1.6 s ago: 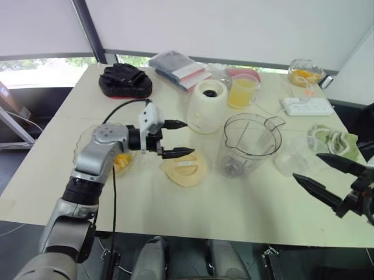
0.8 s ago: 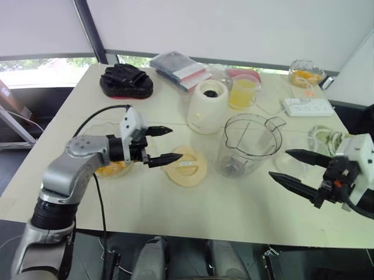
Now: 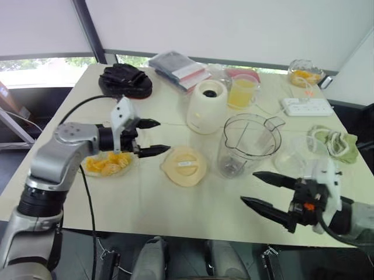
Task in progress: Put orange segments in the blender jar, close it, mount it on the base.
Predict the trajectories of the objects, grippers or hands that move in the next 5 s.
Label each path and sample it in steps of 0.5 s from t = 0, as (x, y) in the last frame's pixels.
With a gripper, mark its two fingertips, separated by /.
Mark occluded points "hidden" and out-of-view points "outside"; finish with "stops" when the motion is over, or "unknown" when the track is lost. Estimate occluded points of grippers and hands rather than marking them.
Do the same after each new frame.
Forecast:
orange segments: (119, 159) (119, 159) (119, 159) (119, 159) (119, 159) (119, 159) (117, 156) (114, 152) (117, 141) (131, 109) (209, 70)
left gripper: (161, 124)/(171, 147) (136, 131)/(145, 151) (111, 137)/(120, 154) (111, 145)/(120, 160) (114, 148)/(123, 162) (116, 151)/(125, 164) (116, 149)/(123, 159) (117, 145)/(119, 150) (122, 136)/(122, 139) (138, 107)/(138, 109) (217, 67)/(217, 70)
right gripper: (252, 173)/(240, 197) (233, 164)/(221, 188) (213, 155)/(202, 179) (212, 153)/(201, 177) (215, 155)/(203, 178) (218, 157)/(205, 179) (220, 158)/(207, 180) (222, 160)/(209, 182) (228, 163)/(215, 184) (241, 165)/(228, 184) (257, 170)/(240, 185)

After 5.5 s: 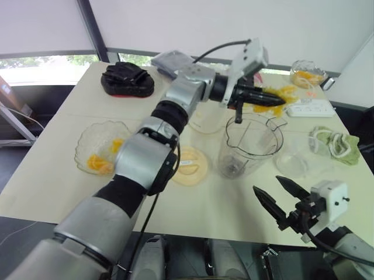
orange segments: (274, 100) (250, 128) (240, 142) (231, 157) (227, 163) stops
clear plastic measuring cup: (302, 156) (302, 156) (302, 156) (302, 156) (302, 156) (302, 156) (302, 156) (302, 156) (302, 156) (302, 156) (314, 152)
left gripper: (285, 100)/(286, 103) (255, 129)/(257, 133) (250, 105)/(254, 121) (243, 84)/(250, 104) (217, 95)/(225, 117) (211, 127)/(212, 153) (205, 152)/(202, 180) (203, 148)/(203, 175) (201, 146)/(202, 172) stops
right gripper: (276, 176)/(253, 186) (277, 176)/(254, 186) (284, 177)/(259, 187) (292, 179)/(267, 187) (314, 182)/(290, 186) (322, 179)/(307, 178) (328, 175)/(320, 171) (325, 169)/(319, 165) (326, 164)/(320, 160) (328, 162)/(321, 160) (340, 152)/(337, 152)

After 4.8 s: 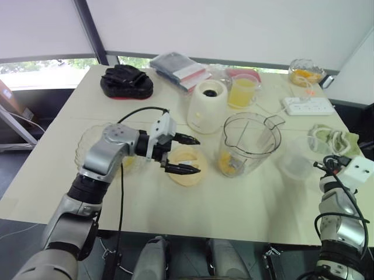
clear plastic measuring cup: (305, 157) (328, 143) (339, 122) (328, 105) (313, 108) (309, 109) (304, 112) (305, 113) (339, 122) (346, 149) (338, 161)
left gripper: (200, 143)/(201, 171) (203, 141)/(204, 168) (205, 139)/(207, 165) (208, 137)/(210, 164) (208, 137)/(211, 163) (207, 138)/(210, 164) (207, 138)/(210, 164) (208, 138)/(211, 164) (208, 139)/(210, 164) (206, 137)/(208, 164) (202, 142)/(204, 169)
right gripper: (331, 157)/(327, 157) (355, 143)/(351, 143) (369, 119)/(366, 119) (362, 94)/(360, 96) (342, 82)/(340, 85) (327, 76)/(324, 79) (326, 76)/(323, 78) (337, 89)/(334, 91) (367, 119)/(365, 121) (373, 156)/(370, 157) (364, 170)/(361, 170)

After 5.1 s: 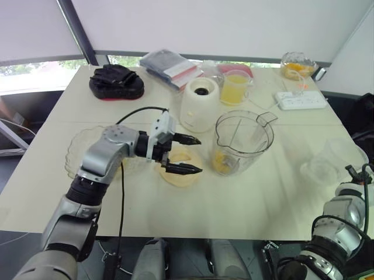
clear plastic measuring cup: (335, 163) (334, 165) (332, 167) (330, 167) (329, 167) (330, 168) (332, 169) (334, 171) (341, 176) stops
left gripper: (202, 143)/(203, 170) (201, 143)/(203, 170) (201, 142)/(204, 169) (203, 143)/(205, 170) (204, 143)/(206, 170) (200, 144)/(201, 170) (191, 145)/(191, 169) (183, 149)/(181, 171) (183, 156)/(182, 176) (186, 155)/(187, 173) (187, 158)/(188, 172)
right gripper: (362, 171)/(359, 171) (360, 175)/(355, 175) (358, 178)/(352, 178) (360, 179)/(345, 178) (360, 180)/(345, 180) (344, 181)/(328, 181) (316, 178)/(298, 180) (282, 169)/(265, 174) (265, 153)/(249, 162) stops

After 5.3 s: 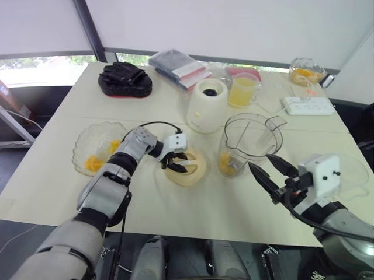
beige blender lid: (185, 166) (184, 165) (184, 144) (197, 118) (206, 112) (209, 111) (211, 111) (212, 111) stops
left gripper: (188, 159)/(188, 171) (187, 159)/(187, 167) (186, 137)/(187, 145) (199, 109)/(200, 119) (207, 103)/(209, 114) (210, 102)/(212, 113) (212, 102)/(213, 113) (213, 102)/(215, 113) (213, 104)/(215, 115) stops
right gripper: (266, 155)/(248, 162) (267, 158)/(249, 165) (285, 159)/(267, 165) (293, 154)/(276, 158) (284, 142)/(269, 147) (279, 136)/(264, 141) (276, 140)/(263, 148) (273, 146)/(261, 155) (277, 145)/(264, 152) (281, 143)/(268, 150) (282, 141)/(268, 147)

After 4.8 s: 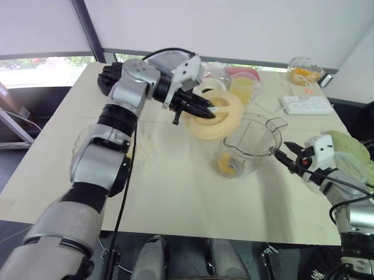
orange segments: (226, 164) (226, 164) (226, 164) (226, 165) (228, 165) (226, 162) (218, 159) stops
beige blender lid: (213, 114) (212, 113) (212, 113) (211, 113) (210, 115) (212, 116) (218, 118) (224, 121) (230, 125) (228, 128) (226, 132)
clear blender jar: (249, 145) (249, 145) (249, 145) (250, 145) (251, 145) (248, 142) (238, 140) (233, 140) (228, 140) stops
left gripper: (214, 106)/(216, 117) (213, 104)/(215, 116) (213, 104)/(215, 116) (212, 105)/(214, 116) (211, 106)/(213, 117) (212, 106)/(214, 118) (219, 109)/(220, 120) (226, 112)/(226, 123) (233, 116)/(233, 127) (231, 120)/(230, 130) (229, 124)/(228, 134)
right gripper: (283, 142)/(269, 148) (279, 139)/(266, 146) (280, 135)/(267, 141) (280, 131)/(265, 138) (280, 129)/(264, 136) (272, 129)/(264, 135) (263, 134)/(259, 137) (261, 136)/(257, 139) (259, 139)/(255, 141) stops

